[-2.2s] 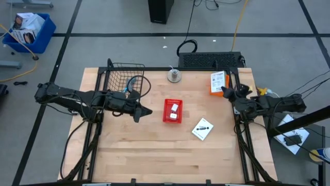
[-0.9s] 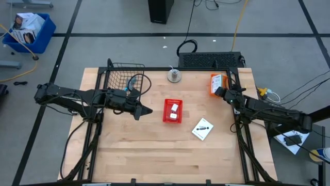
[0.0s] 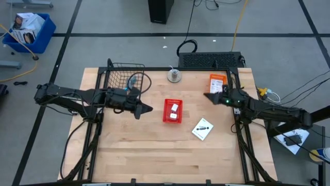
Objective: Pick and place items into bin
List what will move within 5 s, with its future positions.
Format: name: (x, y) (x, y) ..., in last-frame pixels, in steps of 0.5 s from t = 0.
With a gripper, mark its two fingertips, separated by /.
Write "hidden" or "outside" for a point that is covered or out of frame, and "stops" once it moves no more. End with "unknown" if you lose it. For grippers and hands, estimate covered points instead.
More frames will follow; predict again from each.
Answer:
white USB hub box: (203, 129) (203, 129) (203, 129) (203, 129) (203, 129) (203, 129) (203, 129) (202, 130) (199, 132) (196, 135) (196, 133)
red plastic basket: (173, 111) (173, 111) (173, 111) (173, 111) (173, 111) (173, 111) (174, 110) (175, 110) (177, 112) (179, 115) (178, 111)
white rectangular charger: (175, 107) (175, 107) (175, 107) hidden hidden (175, 107) (176, 107) (178, 108) (181, 111) (184, 114) hidden
robot's left gripper: (153, 108)/(153, 109) (168, 113)/(168, 113) (185, 126)/(185, 126) (192, 124)/(192, 124) (191, 123)/(191, 123) (192, 132)/(192, 132) (192, 129)/(192, 130) (193, 130)/(193, 130) (195, 134)/(195, 134) (195, 135)/(195, 135) (193, 132)/(193, 132)
robot's right gripper: (204, 93)/(205, 93) (203, 116)/(203, 116) (214, 124)/(214, 124) (220, 125)/(220, 125) (218, 131)/(218, 131) (215, 135)/(215, 135) (216, 133)/(216, 133) (214, 133)/(214, 133) (205, 129)/(205, 129) (200, 130)/(200, 130) (198, 131)/(198, 131)

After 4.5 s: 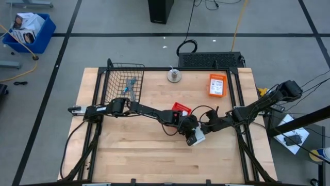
white USB hub box: (196, 135) (196, 133) (196, 132) (196, 131) (196, 131) (197, 131) (195, 133) (191, 136) (192, 134) (191, 133) (189, 134)
red plastic basket: (179, 115) (178, 111) (177, 108) (175, 104) (174, 101) stops
white rectangular charger: (184, 114) hidden hidden hidden hidden (181, 102) stops
robot's left gripper: (195, 135)/(195, 135) (193, 132)/(193, 132) (186, 124)/(186, 124) (188, 112)/(188, 112) (188, 113)/(188, 113) (189, 134)/(189, 134) (190, 135)/(190, 135) (186, 140)/(186, 140) (188, 134)/(188, 134) (190, 134)/(190, 134) (181, 138)/(181, 138)
robot's right gripper: (200, 130)/(200, 130) (198, 131)/(198, 131) (198, 131)/(198, 131) (198, 131)/(198, 131) (199, 131)/(199, 131) (207, 127)/(207, 127) (204, 133)/(204, 133) (196, 134)/(196, 134) (192, 142)/(192, 142) (194, 132)/(194, 132) (198, 123)/(198, 123)

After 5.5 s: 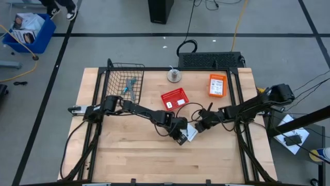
robot's left gripper: (179, 138)/(179, 138) (179, 136)/(179, 136) (182, 133)/(182, 133) (183, 134)/(183, 134) (179, 134)/(179, 134) (175, 119)/(175, 120) (166, 109)/(167, 109) (144, 105)/(144, 105) (136, 107)/(136, 107) stops
robot's right gripper: (195, 129)/(195, 129) (191, 131)/(191, 131) (187, 133)/(187, 133) stops

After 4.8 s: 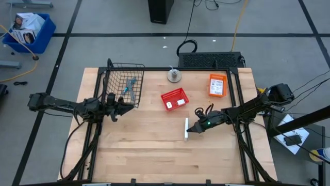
white USB hub box: (186, 129) (186, 129) (186, 129) (186, 129) (186, 129) (186, 129) (186, 129) (186, 129) (186, 130) (187, 128) (192, 113)
robot's right gripper: (186, 131)/(186, 131) (187, 131)/(187, 131) (186, 131)/(186, 131) (185, 126)/(185, 126) (189, 113)/(189, 113) (183, 120)/(183, 120) (186, 125)/(186, 125) (183, 128)/(190, 128) (182, 130)/(189, 130) (185, 132)/(186, 132) (183, 128)/(184, 128)

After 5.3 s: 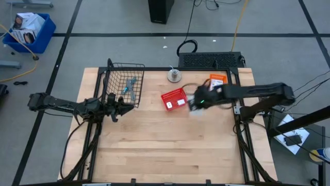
white USB hub box: (195, 104) (216, 83) (219, 79) (218, 79) (217, 82) (217, 84) stops
robot's right gripper: (193, 107)/(194, 107) (218, 84)/(219, 84) (219, 79)/(220, 79) (216, 80)/(218, 81) (215, 82)/(218, 83) (215, 82)/(219, 82) (220, 90)/(224, 91) (202, 87)/(203, 87) (194, 102)/(195, 101) (203, 104)/(203, 102) (209, 104)/(208, 102)

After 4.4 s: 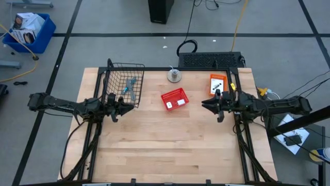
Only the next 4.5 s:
robot's left gripper: (134, 107)/(134, 107) (134, 106)/(134, 107) (133, 108)/(133, 110) (127, 108)/(127, 110) stops
robot's right gripper: (202, 104)/(202, 102) (207, 104)/(207, 102) (211, 102)/(211, 99) stops

